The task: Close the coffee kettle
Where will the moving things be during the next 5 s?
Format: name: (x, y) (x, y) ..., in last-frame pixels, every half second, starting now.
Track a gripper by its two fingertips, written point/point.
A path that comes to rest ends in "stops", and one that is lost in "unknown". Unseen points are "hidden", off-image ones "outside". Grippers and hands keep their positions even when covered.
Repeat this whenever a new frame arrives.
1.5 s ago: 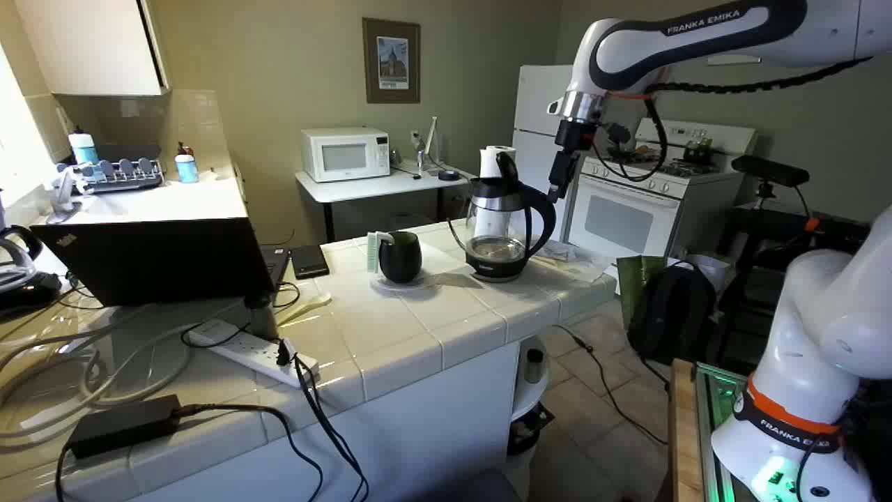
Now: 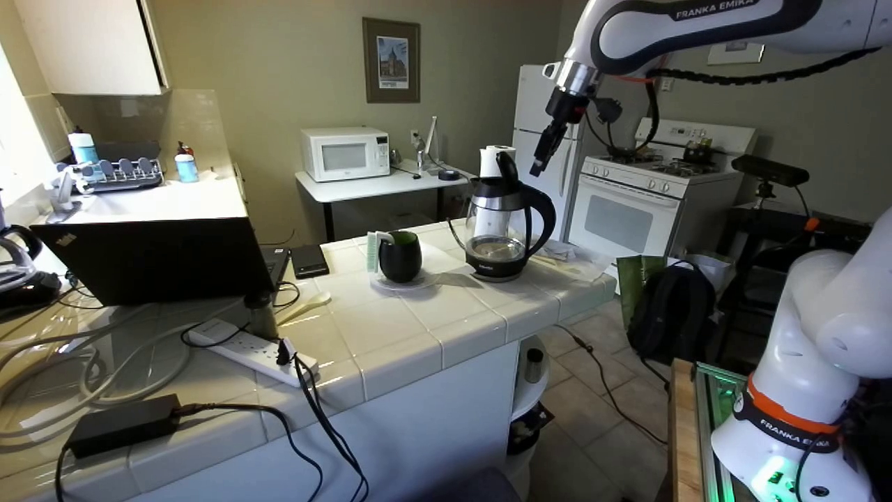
gripper: (540, 170)/(534, 176) (520, 161)/(520, 162) (505, 162)/(505, 162) (499, 169)/(499, 169) (494, 175)/(494, 175) stops

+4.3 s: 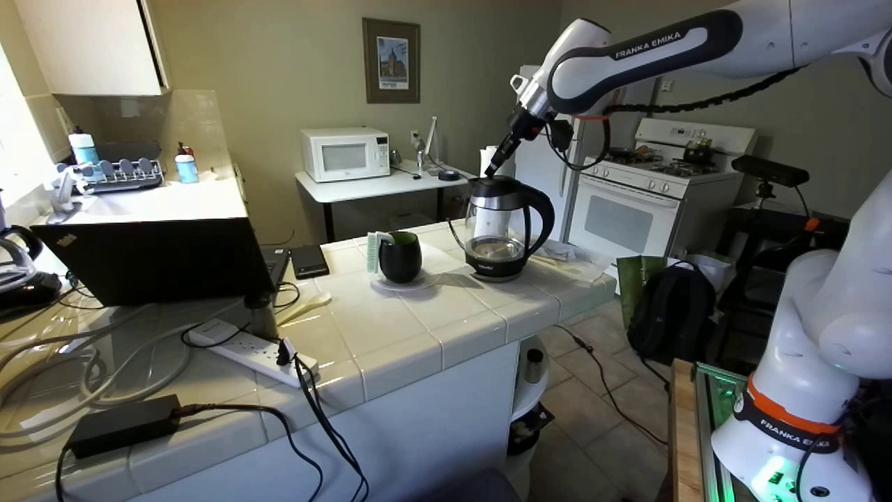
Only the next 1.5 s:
gripper: (488, 175)/(488, 175) (489, 175)/(489, 176) (498, 178)/(498, 178) (528, 170)/(517, 173)

